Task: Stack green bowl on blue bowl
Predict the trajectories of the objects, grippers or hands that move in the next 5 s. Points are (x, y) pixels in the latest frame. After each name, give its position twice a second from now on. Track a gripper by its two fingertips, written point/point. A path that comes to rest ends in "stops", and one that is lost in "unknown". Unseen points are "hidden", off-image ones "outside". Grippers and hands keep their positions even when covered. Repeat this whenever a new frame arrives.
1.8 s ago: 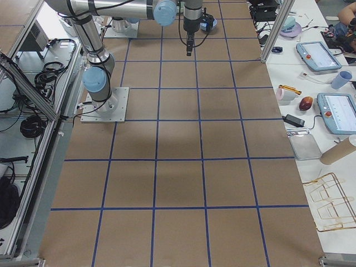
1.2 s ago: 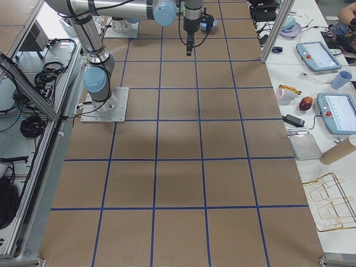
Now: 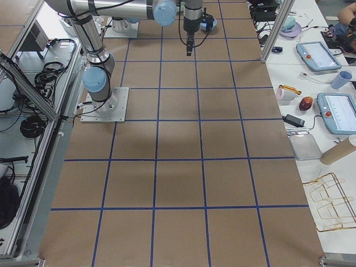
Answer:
green bowl: (181, 7) (181, 7) (181, 4) (181, 1) hidden hidden hidden (208, 4) (211, 8) (212, 10) (212, 12)
right gripper: (176, 9)/(177, 8) (176, 8)/(177, 7) (176, 6)/(178, 5) (176, 3)/(178, 2) outside outside outside (202, 6)/(205, 4) (206, 10)/(208, 9) (206, 12)/(208, 11) (206, 14)/(208, 13)

